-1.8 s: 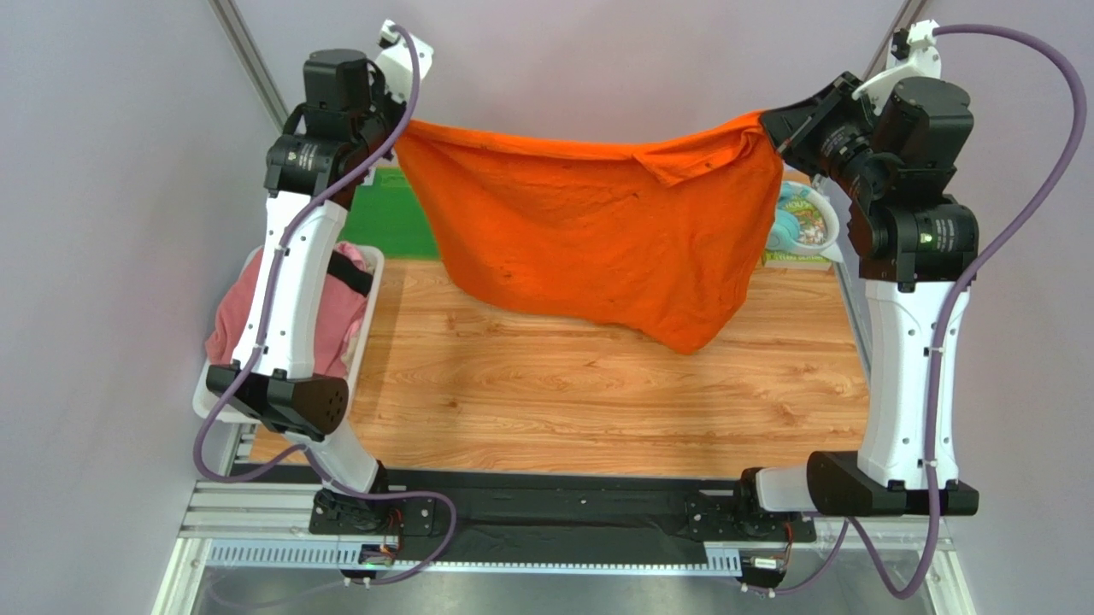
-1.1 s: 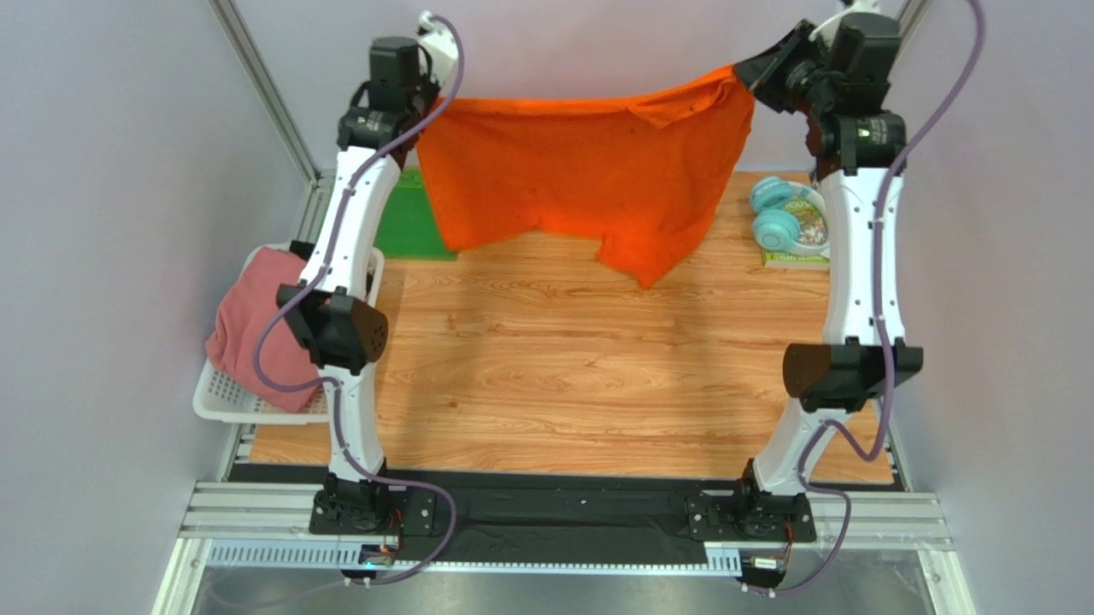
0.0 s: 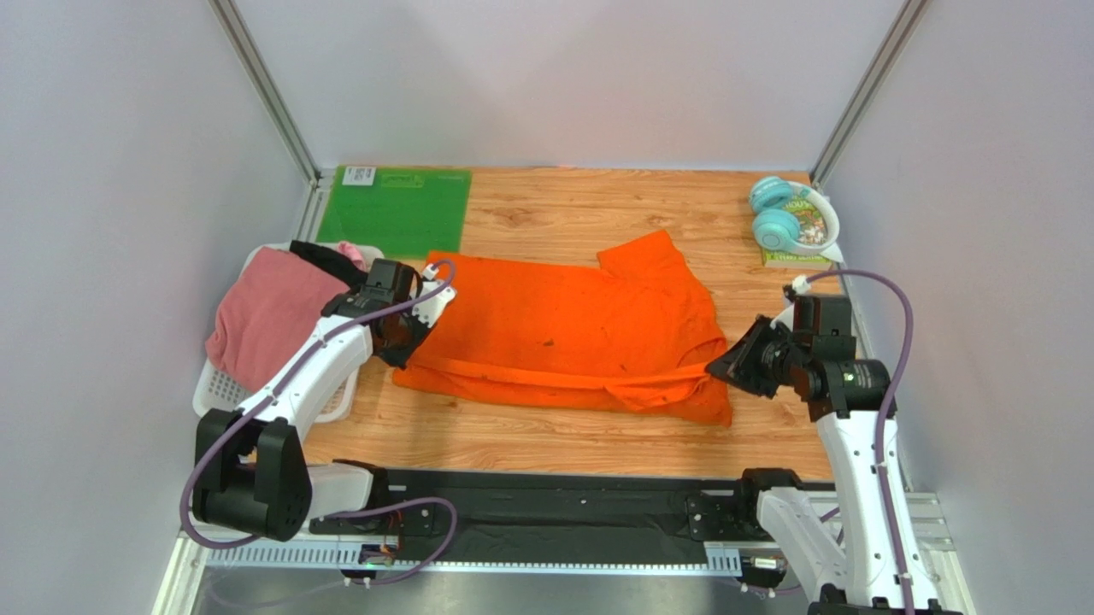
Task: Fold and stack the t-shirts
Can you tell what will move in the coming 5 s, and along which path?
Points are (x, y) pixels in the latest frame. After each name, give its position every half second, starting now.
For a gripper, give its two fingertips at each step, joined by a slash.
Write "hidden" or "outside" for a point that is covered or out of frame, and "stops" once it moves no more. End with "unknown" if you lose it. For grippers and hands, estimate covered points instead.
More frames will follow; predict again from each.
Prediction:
robot's left gripper: (400, 359)/(400, 359) (387, 375)/(404, 390) (398, 284)/(432, 309) (425, 271)/(456, 290) (428, 300)/(457, 319) (431, 296)/(459, 315) (429, 274)/(457, 292) (420, 271)/(448, 290) (415, 307)/(444, 324) (423, 301)/(452, 318) (434, 320)/(460, 340)
robot's right gripper: (710, 371)/(711, 371) (687, 411)/(715, 435) (682, 302)/(698, 316) (661, 282)/(671, 291) (664, 303)/(672, 310) (668, 306)/(677, 312) (663, 270)/(670, 275) (660, 253)/(669, 259) (674, 262)/(686, 269) (680, 303)/(689, 307) (681, 304)/(689, 309)

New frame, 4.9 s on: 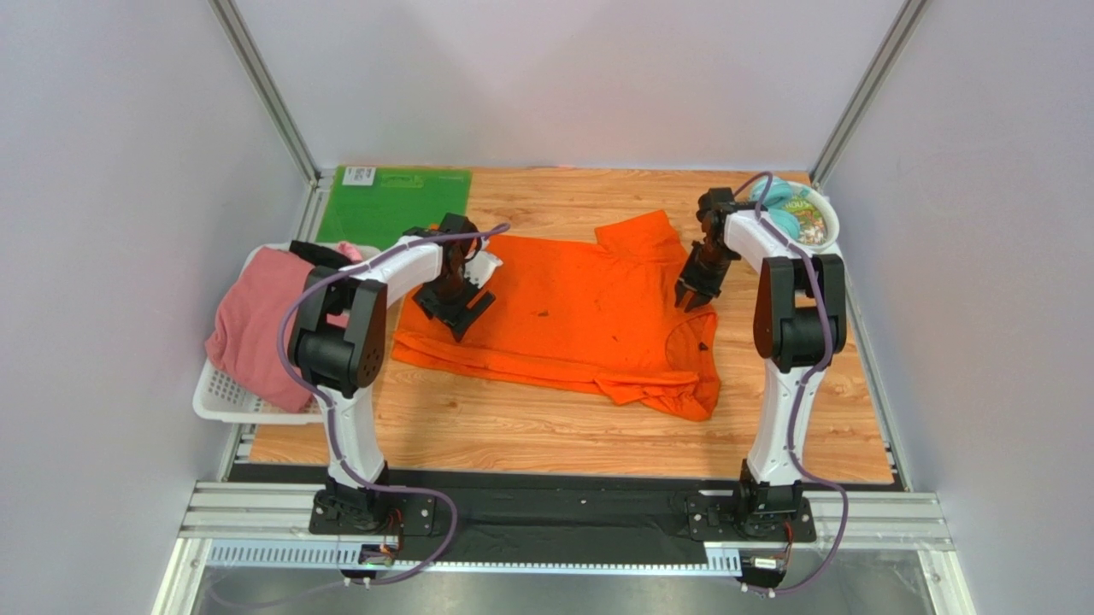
robot's left gripper: (434, 319)/(460, 340) (443, 322)/(468, 344) (426, 293)/(455, 319) (400, 356)/(428, 381) (400, 347)/(430, 367) (406, 349)/(421, 359) (410, 351)/(417, 356) (412, 352)/(417, 355) stops
robot's right gripper: (680, 305)/(689, 309) (686, 284)/(693, 288) (693, 251)/(715, 262) (695, 367)/(714, 375) (698, 361)/(715, 369) (706, 366)/(713, 369) (703, 368)/(717, 374) (702, 358)/(711, 362) (702, 353)/(712, 357) (706, 353)/(716, 358) (699, 354)/(699, 354)

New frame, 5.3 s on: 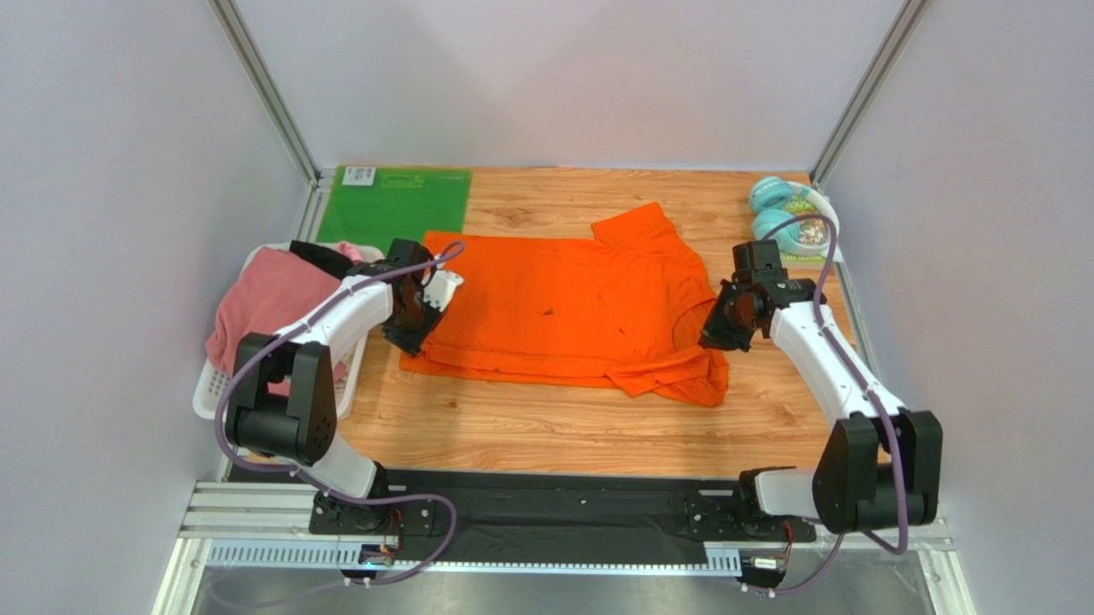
robot's left gripper: (414, 355)/(414, 355) (403, 344)/(403, 344) (398, 342)/(398, 342) (397, 324)/(397, 324) (399, 321)/(399, 321) (401, 314)/(401, 314) (405, 306)/(405, 306) (385, 293)/(416, 317) (396, 269)/(432, 294) (447, 319)/(474, 342) (444, 325)/(470, 347)
robot's right gripper: (703, 342)/(703, 342) (711, 322)/(711, 322) (718, 313)/(718, 313) (717, 307)/(717, 307) (714, 295)/(714, 295) (711, 291)/(711, 291) (701, 291)/(701, 291) (693, 280)/(708, 289) (697, 250)/(713, 258) (637, 330)/(650, 333) (619, 349)/(629, 351)

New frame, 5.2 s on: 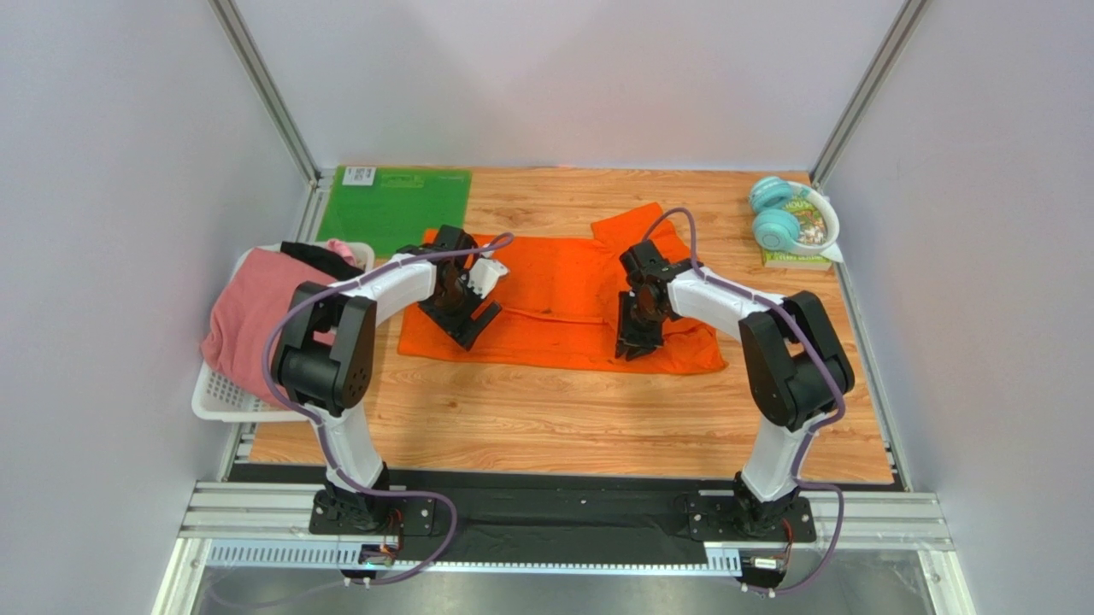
robot's right gripper: (619, 355)/(628, 357) (612, 339)/(619, 340) (632, 355)/(639, 356) (634, 344)/(642, 345) (623, 348)/(631, 350) (619, 334)/(626, 336) (617, 335)/(627, 337) (622, 341)/(624, 342) (626, 321)/(626, 321) (631, 289)/(631, 289) (617, 280)/(624, 281)

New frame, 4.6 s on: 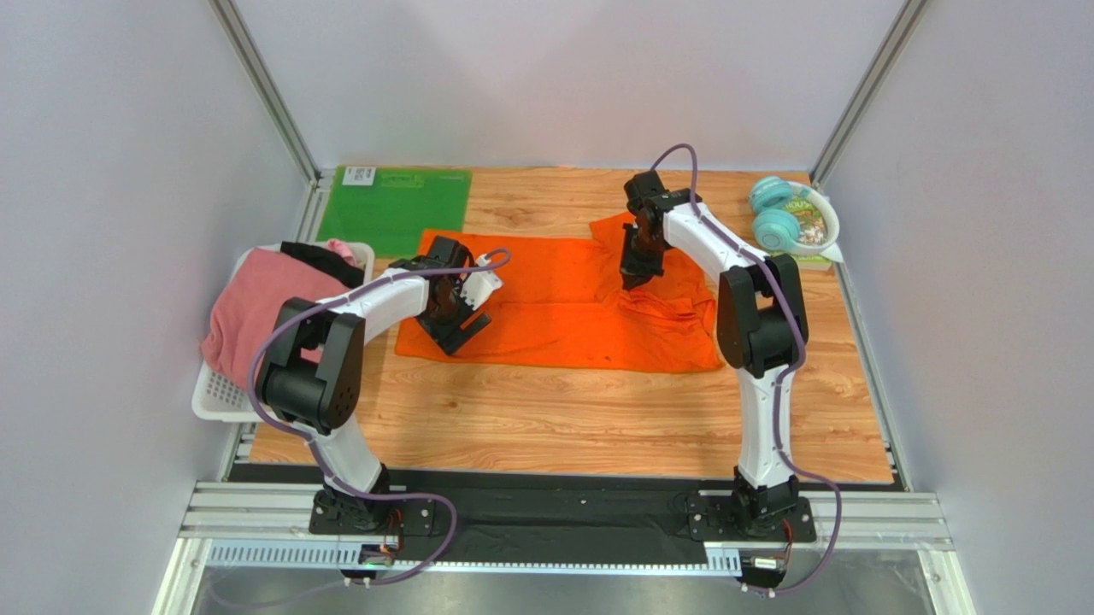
robot's right gripper: (630, 287)/(630, 287) (605, 274)/(638, 279) (667, 269)/(694, 277) (681, 293)/(698, 299) (683, 300)/(700, 306) (687, 298)/(691, 300) (688, 288)/(688, 288) (678, 267)/(690, 272) (684, 250)/(706, 261) (588, 275)/(607, 280) (600, 276)/(618, 281)

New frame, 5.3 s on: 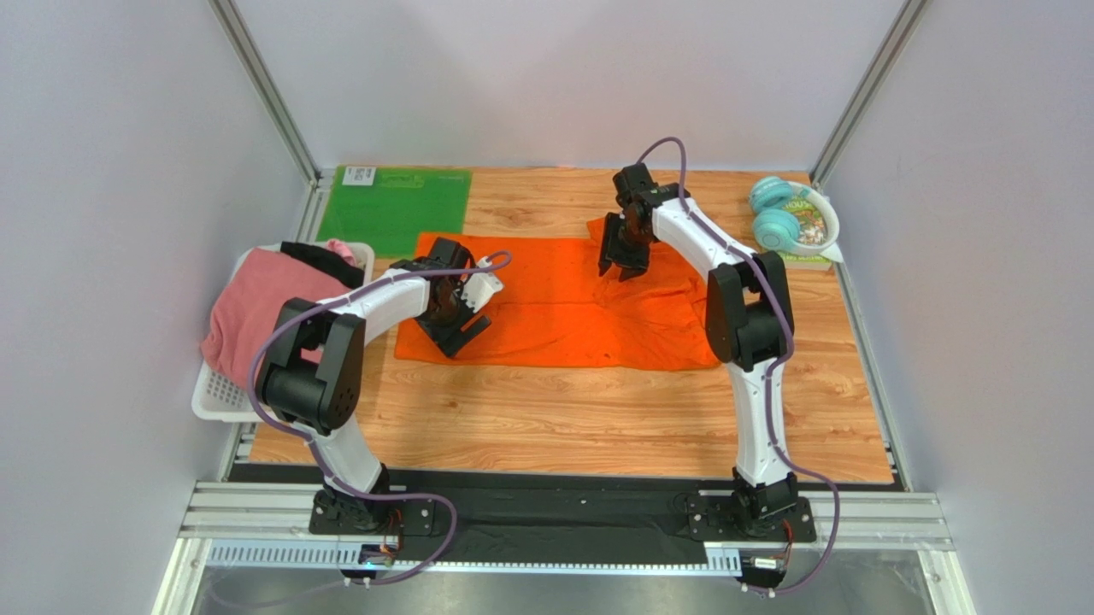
robot's left gripper: (431, 329)/(453, 355) (430, 330)/(453, 355) (430, 330)/(453, 356) (430, 330)/(453, 356) (430, 331)/(453, 356) (430, 331)/(453, 357) (430, 332)/(453, 357) (428, 335)/(451, 361) (425, 337)/(447, 363) (423, 337)/(446, 363) (418, 347)/(440, 374)
robot's right gripper: (605, 274)/(623, 278) (610, 283)/(625, 286) (617, 283)/(617, 283) (615, 275)/(615, 275) (603, 274)/(625, 279) (611, 260)/(630, 269) (587, 273)/(599, 287) (580, 271)/(592, 284) (622, 242)/(633, 258) (633, 276)/(644, 292) (653, 248)/(669, 264)

